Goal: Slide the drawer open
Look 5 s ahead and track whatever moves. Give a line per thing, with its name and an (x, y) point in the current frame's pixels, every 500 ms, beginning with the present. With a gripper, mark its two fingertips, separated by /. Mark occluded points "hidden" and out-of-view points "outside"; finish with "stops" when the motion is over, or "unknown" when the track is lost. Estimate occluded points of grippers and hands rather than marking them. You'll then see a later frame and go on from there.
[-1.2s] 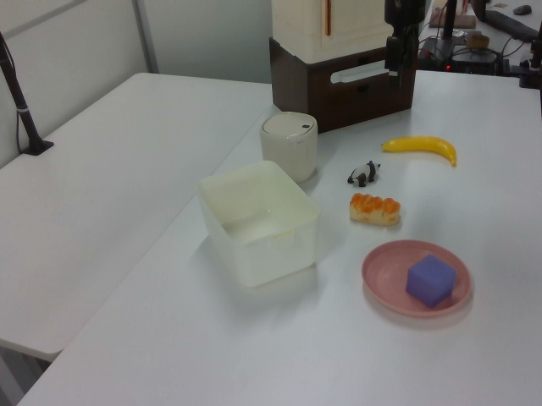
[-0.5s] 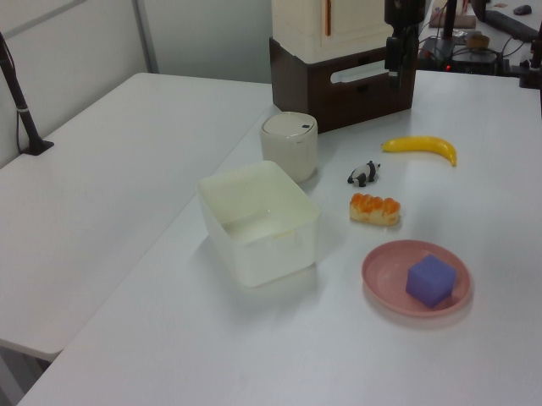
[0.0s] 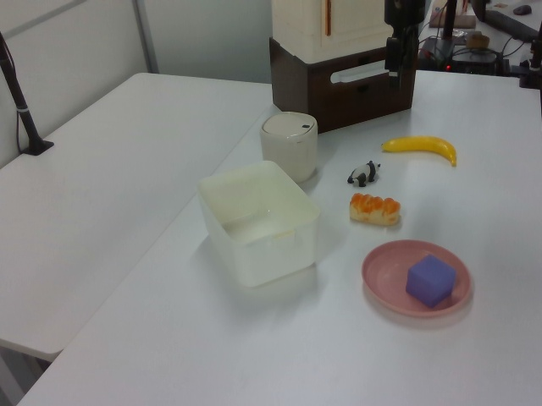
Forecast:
dark brown drawer with white handle: (362, 74) (362, 74) (362, 74) (362, 74) (362, 74) (362, 74) (362, 75) (363, 76) (368, 78) (373, 82) (373, 82)
gripper: (407, 68)/(396, 86) (406, 65)/(406, 82) (398, 61)/(404, 78) (380, 70)/(392, 89) (367, 70)/(378, 88) (365, 68)/(373, 83) (367, 74)/(370, 79) (368, 75)/(370, 79) (380, 84)/(382, 88) (384, 92)/(389, 100) (380, 85)/(395, 109)

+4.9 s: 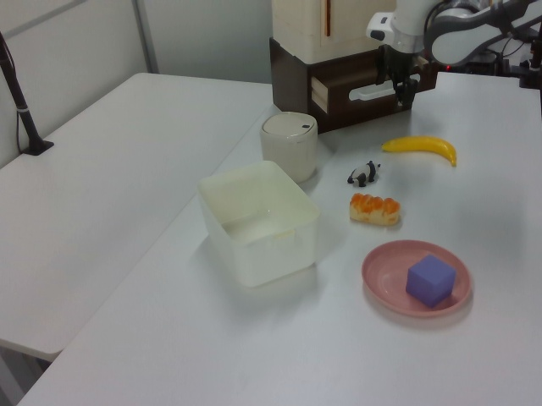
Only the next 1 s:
gripper: (380, 85)/(396, 108) (387, 85)/(391, 106) (395, 87)/(384, 107)

